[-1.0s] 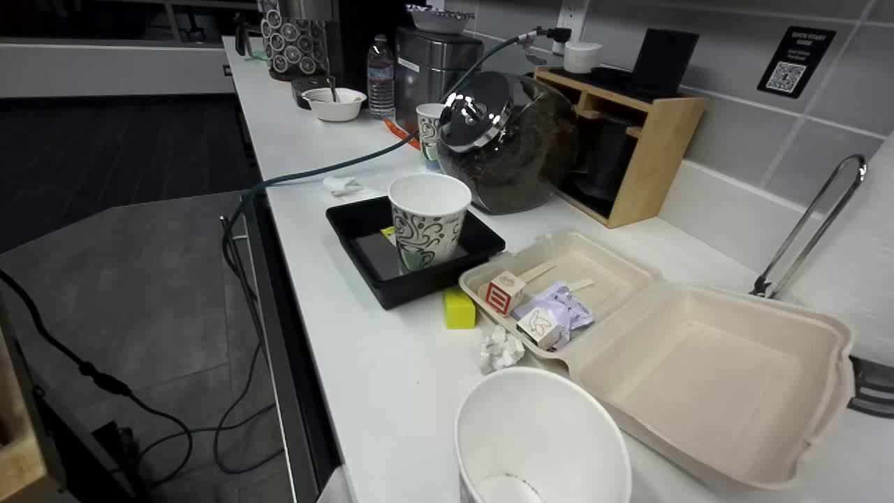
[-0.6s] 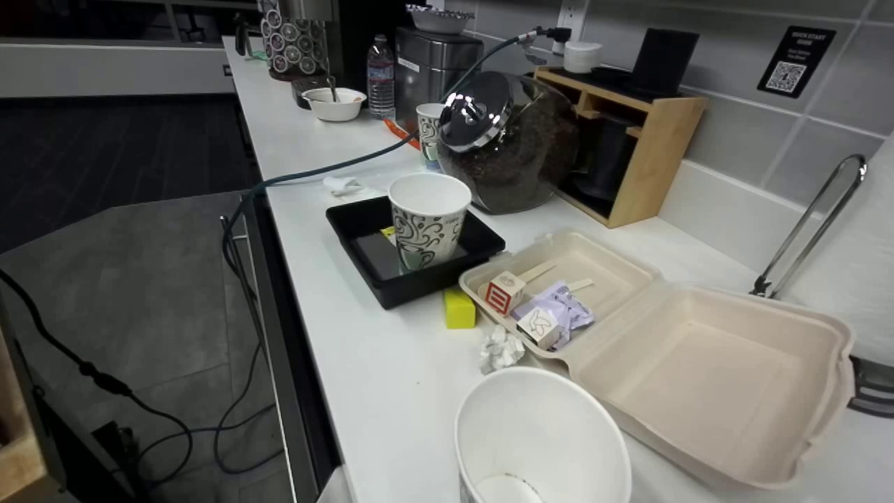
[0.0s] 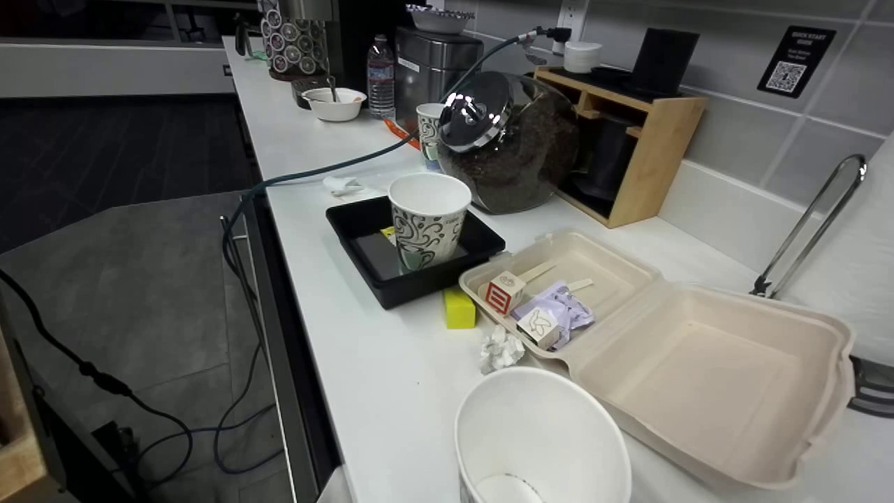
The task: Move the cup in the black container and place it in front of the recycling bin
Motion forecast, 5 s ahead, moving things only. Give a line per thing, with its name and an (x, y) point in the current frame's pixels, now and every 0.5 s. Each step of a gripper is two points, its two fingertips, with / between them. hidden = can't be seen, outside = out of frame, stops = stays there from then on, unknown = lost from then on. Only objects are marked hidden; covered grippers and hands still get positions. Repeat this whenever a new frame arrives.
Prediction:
patterned paper cup with tea tag: (429, 222) (429, 222) (429, 222) (429, 222) (429, 222) (429, 222) (429, 222) (428, 222) (423, 221) (417, 220) (419, 207)
black robot gripper: outside outside outside outside (281, 50)/(302, 47) (294, 68)/(317, 66) (318, 84)/(340, 84) (346, 99)/(365, 101) (374, 134)/(387, 130) (403, 169)/(410, 160) (425, 175)/(425, 168)

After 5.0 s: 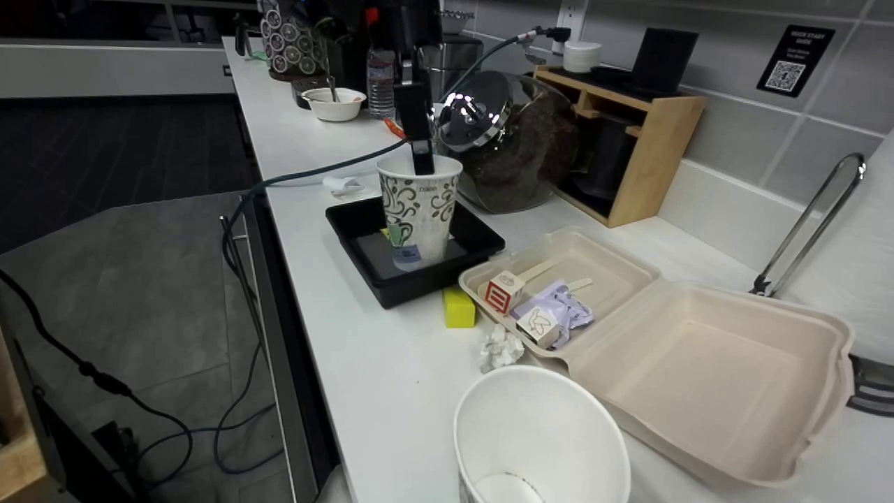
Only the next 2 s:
patterned paper cup with tea tag: (419, 207) (395, 90) (373, 34) (362, 47) (369, 83)
black robot gripper: (425, 175)/(425, 168) (393, 49)/(393, 46) outside (351, 18)/(345, 21) (357, 57)/(351, 59)

